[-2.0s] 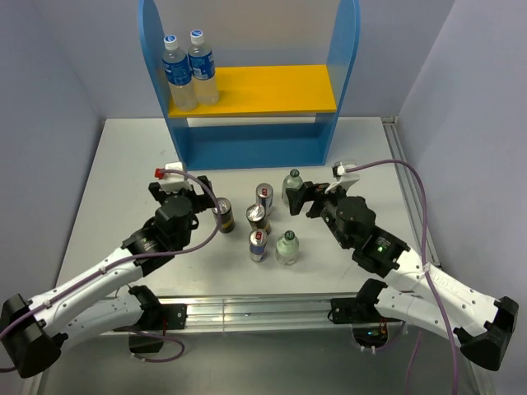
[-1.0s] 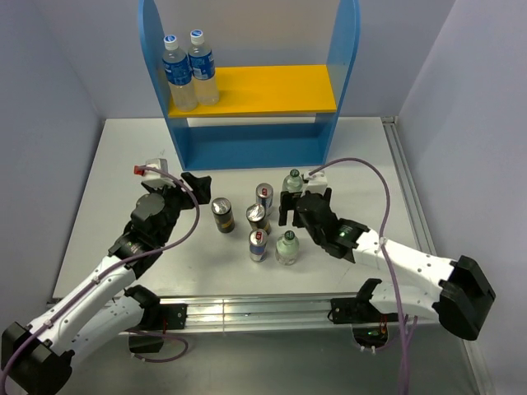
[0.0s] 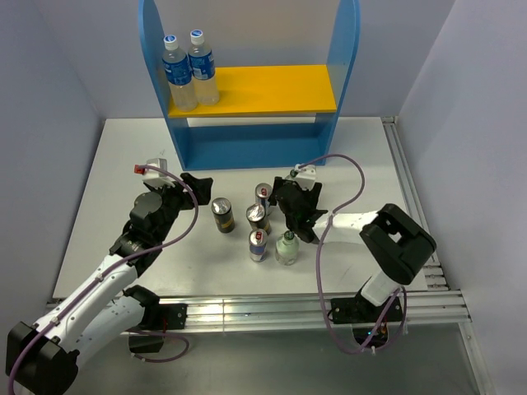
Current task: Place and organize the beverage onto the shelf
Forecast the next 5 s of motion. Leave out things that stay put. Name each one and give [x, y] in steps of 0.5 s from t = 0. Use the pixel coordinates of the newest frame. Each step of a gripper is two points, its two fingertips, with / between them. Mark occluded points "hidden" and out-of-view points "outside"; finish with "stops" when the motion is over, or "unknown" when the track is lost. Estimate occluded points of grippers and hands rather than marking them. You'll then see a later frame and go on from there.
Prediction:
clear glass bottle with green cap: [292, 188] [293, 187] [294, 185] [311, 145] [317, 88] [312, 71] stops
robot's right gripper: [279, 189]/[305, 193] [283, 188]/[305, 192] [287, 189]/[306, 193] [296, 144]/[319, 149] [302, 84]/[327, 89] [299, 82]/[321, 85] [305, 76]/[327, 80] [302, 71]/[330, 78] [285, 88]/[316, 93] [284, 189]/[313, 185] [279, 239]/[304, 232]

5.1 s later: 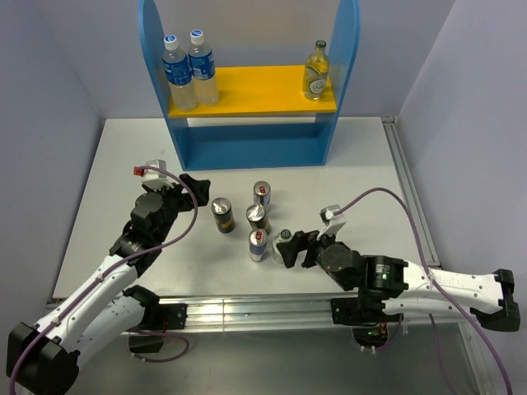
clear glass bottle with green cap: [283, 248] [283, 248] [283, 248] [284, 247] [288, 241] [287, 210] [288, 129] [286, 84] [288, 79] [285, 90] [282, 108]
robot's right gripper: [277, 244]/[302, 238] [276, 266]/[301, 261] [273, 256]/[299, 253] [269, 248]/[295, 246] [276, 242]/[298, 243] [263, 217]/[287, 216] [270, 127]/[295, 129] [272, 92]/[294, 93] [272, 89]/[294, 90] [269, 106]/[292, 107] [271, 113]/[293, 114]

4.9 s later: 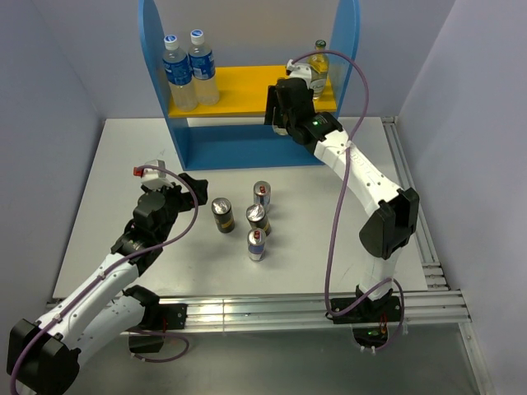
clear glass bottle with green cap: [282, 108] [280, 106] [279, 104] [280, 121] [284, 153] [285, 159] [280, 102] [285, 71] [289, 71] stops
robot's right gripper: [271, 113]/[293, 114] [267, 108]/[289, 110] [267, 108]/[289, 112] [266, 117]/[287, 121] [275, 160]/[295, 161] [273, 164]/[294, 165] [266, 107]/[290, 109] [276, 78]/[298, 80] [280, 75]/[302, 78] [276, 86]/[304, 89] [278, 121]/[308, 126]

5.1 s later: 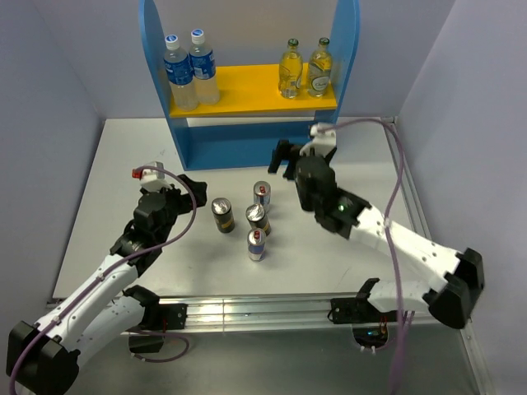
black and yellow can: [223, 216] [223, 216] [222, 214] [220, 203] [213, 168] [204, 147] [198, 145] [198, 147] [209, 142] [229, 153] [240, 163]
robot's left gripper: [180, 190]/[205, 183] [207, 215]/[232, 213] [208, 218]/[234, 214] [212, 207]/[229, 204] [204, 172]/[221, 168] [199, 154]/[214, 149] [193, 150]/[208, 145] [196, 154]/[210, 150] [197, 147]/[213, 143] [219, 151]/[236, 150] [232, 163]/[247, 164]
robot's right gripper: [276, 149]/[306, 153] [293, 214]/[321, 215] [292, 227]/[319, 228] [293, 228]/[320, 229] [294, 228]/[321, 229] [293, 227]/[320, 228] [292, 227]/[319, 228] [292, 226]/[319, 227] [292, 227]/[318, 227] [282, 221]/[283, 221] [246, 211]/[246, 211]

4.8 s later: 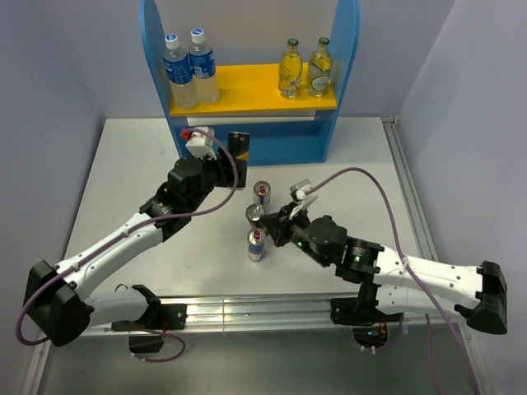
black and yellow can: [238, 160] [244, 167] [236, 166] [229, 165] [224, 168] [220, 164] [215, 161] [209, 160] [205, 142] [202, 138] [201, 137]
robot's left gripper: [228, 160]/[244, 161] [234, 166]/[249, 168] [231, 167]/[245, 170] [224, 167]/[238, 170] [219, 172]/[233, 174] [212, 171]/[228, 171] [207, 156]/[223, 156] [203, 160]/[218, 158] [200, 143]/[215, 140] [197, 142]/[211, 139] [193, 142]/[217, 136]
robot's right gripper: [260, 217]/[260, 217] [234, 202]/[234, 202] [226, 200]/[226, 200] [231, 197]/[231, 197] [235, 195]/[235, 195] [232, 202]/[244, 198] [259, 199]/[272, 194] [281, 198]/[294, 194] stops

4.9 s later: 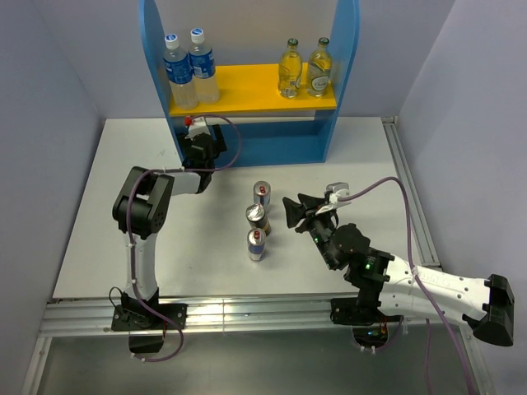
black and yellow can: [259, 220] [259, 220] [259, 220] [259, 220] [259, 220] [259, 220] [259, 220] [257, 219] [238, 206] [216, 163] [217, 141]
robot's left gripper: [193, 142]/[216, 136] [197, 144]/[223, 139] [208, 152]/[237, 149] [231, 201]/[260, 204] [237, 218]/[266, 221] [243, 211]/[272, 214] [249, 209]/[268, 211] [247, 210]/[265, 212] [228, 196]/[246, 196] [204, 153]/[221, 150] [209, 137]/[226, 133]

